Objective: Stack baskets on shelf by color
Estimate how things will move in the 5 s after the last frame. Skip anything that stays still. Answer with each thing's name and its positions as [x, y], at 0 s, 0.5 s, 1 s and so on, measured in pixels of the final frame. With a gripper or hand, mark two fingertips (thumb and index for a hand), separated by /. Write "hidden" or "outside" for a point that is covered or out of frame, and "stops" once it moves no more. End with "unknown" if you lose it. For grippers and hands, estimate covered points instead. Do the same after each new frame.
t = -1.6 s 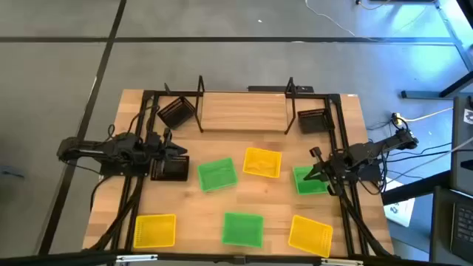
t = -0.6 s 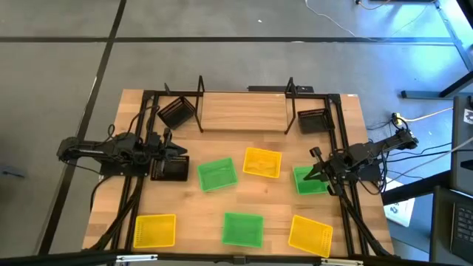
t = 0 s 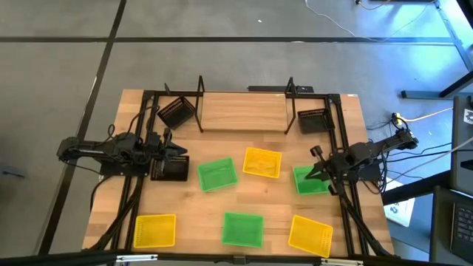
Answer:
robot's left gripper: [187, 152]/[187, 152] [187, 152]/[187, 152] [187, 151]/[187, 152] [187, 151]/[187, 152] [187, 150]/[187, 150] [184, 146]/[184, 146] [189, 142]/[189, 142] [192, 141]/[192, 141] [192, 138]/[192, 138] stops
robot's right gripper: [306, 178]/[306, 178] [312, 151]/[312, 151] [301, 127]/[301, 127] [307, 134]/[307, 134] [310, 151]/[310, 151] [302, 148]/[304, 144] [304, 133]/[307, 130] [310, 138]/[312, 134] [310, 132]/[312, 127] [309, 133]/[311, 129] [306, 131]/[306, 130]

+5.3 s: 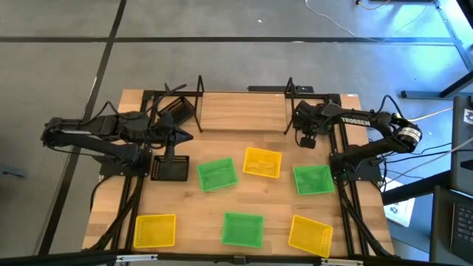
black plastic basket: [313, 121] [311, 113] [306, 103] [279, 98] [261, 104] [256, 110] stops
robot's right gripper: [307, 131]/[307, 131] [316, 130]/[316, 130] [311, 111]/[311, 111] [285, 109]/[285, 109] [267, 122]/[267, 122] [267, 124]/[267, 124] [264, 125]/[263, 125] [263, 123]/[261, 121] [236, 124]/[235, 121] [236, 126]/[236, 126] [246, 122]/[246, 122]

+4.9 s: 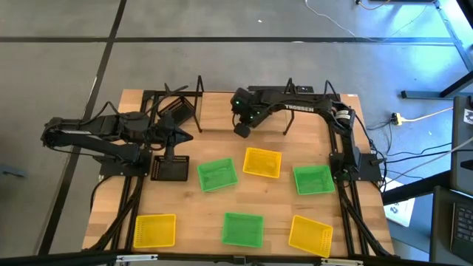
black plastic basket: [257, 110] [260, 109] [263, 108] [264, 108] [268, 108] [271, 108] stops
robot's left gripper: [194, 138]/[194, 138] [194, 138]/[194, 138] [194, 138]/[194, 138] [194, 138]/[194, 138] [194, 138]/[194, 138] [194, 138]/[194, 138] [194, 137]/[194, 138] [194, 139]/[194, 140] [195, 138]/[195, 138] [203, 146]/[204, 148] [209, 155]/[209, 158]
robot's right gripper: [243, 122]/[243, 122] [256, 123]/[256, 123] [240, 105]/[240, 105] [244, 103]/[244, 103] [251, 109]/[251, 109] [255, 115]/[255, 115] [249, 122]/[249, 122] [270, 159]/[270, 159] [277, 164]/[277, 164] [282, 155]/[282, 155] [282, 155]/[282, 155]

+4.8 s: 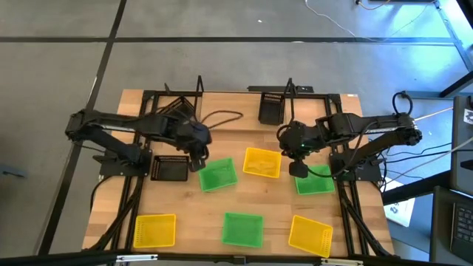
green plastic basket: [217, 174] [217, 174] [217, 174] [218, 172] [221, 166] [224, 157] [233, 133] [241, 110] [244, 106] stops
robot's left gripper: [207, 150]/[208, 154] [212, 160]/[212, 163] [216, 159]/[215, 163] [217, 161]/[217, 164] [217, 164]/[217, 165] [226, 139]/[226, 139] [221, 106]/[221, 106] [232, 103]/[232, 103] [236, 108]/[236, 108] [236, 107]/[238, 107] [238, 99]/[241, 100]
robot's right gripper: [282, 155]/[282, 155] [282, 155]/[282, 155] [282, 155]/[282, 155] [281, 155]/[281, 155] [280, 155]/[280, 155] [280, 154]/[280, 154] [279, 143]/[279, 143] stops

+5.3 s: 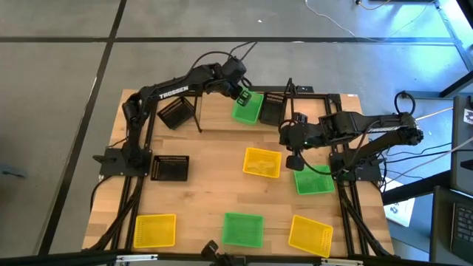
yellow plastic basket: [262, 163] [262, 163] [262, 163] [262, 163] [262, 163] [264, 164] [254, 152] [251, 121] [251, 105] [252, 101] [251, 101]
robot's left gripper: [239, 91]/[241, 92] [234, 104]/[235, 106] [223, 109]/[224, 112] [223, 110]/[224, 113] [222, 109]/[224, 112] [222, 109]/[224, 112] [220, 111]/[221, 114] [216, 114]/[218, 118] [232, 102]/[233, 105] [237, 89]/[239, 91] [238, 86]/[240, 89]
robot's right gripper: [280, 145]/[280, 145] [278, 159]/[278, 159] [274, 154]/[274, 150] [272, 154]/[273, 149] [276, 155]/[276, 151] [274, 156]/[275, 154] [265, 147]/[265, 147] [264, 112]/[264, 111] [270, 97]/[270, 97] stops

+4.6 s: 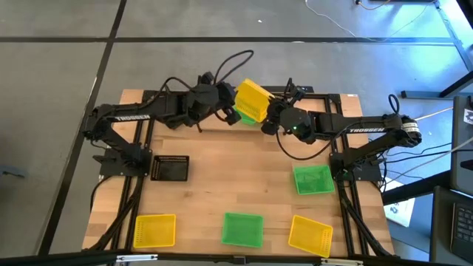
yellow plastic basket: [252, 100] [251, 101] [249, 102] [243, 100] [219, 105] stops
hand on the left: outside outside outside outside outside [190, 250]/[184, 249] [198, 241]/[192, 238] [202, 239]/[196, 233] outside outside outside
robot's left gripper: [236, 87]/[238, 89] [238, 85]/[240, 87] [239, 85]/[240, 86] [229, 84]/[229, 84] [219, 86]/[219, 86] [222, 91]/[222, 91] [222, 95]/[222, 95] [224, 90]/[223, 93] [222, 83]/[223, 85] [219, 89]/[220, 92] [218, 108]/[218, 111]
robot's right gripper: [269, 98]/[269, 98] [268, 98]/[268, 98] [267, 99]/[267, 99] [261, 103]/[264, 99] [257, 102]/[260, 97] [257, 102]/[260, 97] [257, 102]/[260, 97] [257, 101]/[260, 96] [271, 99]/[274, 94] [293, 139]/[293, 134] [319, 176]/[318, 172]

